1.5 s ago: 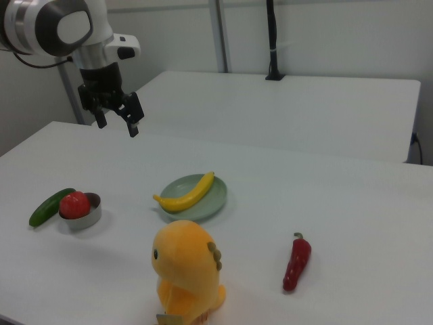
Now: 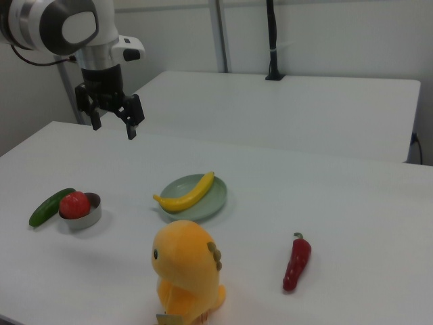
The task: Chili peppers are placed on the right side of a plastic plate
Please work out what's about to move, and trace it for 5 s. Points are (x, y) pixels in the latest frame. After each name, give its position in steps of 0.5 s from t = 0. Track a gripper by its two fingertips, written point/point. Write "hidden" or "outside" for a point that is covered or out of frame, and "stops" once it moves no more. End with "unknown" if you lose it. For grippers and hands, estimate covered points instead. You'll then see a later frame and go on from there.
gripper: (132, 138)/(101, 130) (134, 138)/(103, 128) (160, 134)/(128, 126) (214, 143)/(178, 136) (290, 187)/(253, 183) (315, 233)/(274, 230) (327, 249)/(286, 248) (337, 259)/(298, 259) (332, 263)/(294, 260) (313, 272)/(289, 269) (305, 271)/(298, 271)

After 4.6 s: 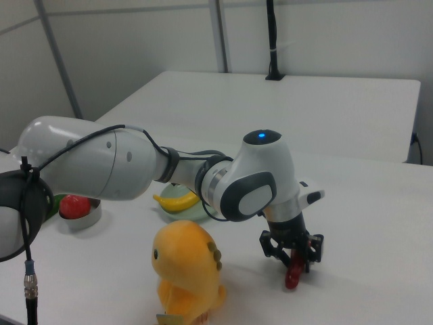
red chili pepper: (298, 259) (296, 253) (294, 247) (289, 234) (275, 212) (257, 193) (252, 194) (248, 199) (246, 203) stops
gripper: (311, 271)/(292, 269) (305, 271)/(298, 271) (304, 270)/(297, 270) (300, 251)/(294, 250) (280, 221)/(273, 220) (265, 202)/(259, 201) (252, 198)/(246, 197) (254, 202)/(240, 200) (255, 204)/(236, 200) (258, 190)/(228, 185) (212, 165)/(180, 157)

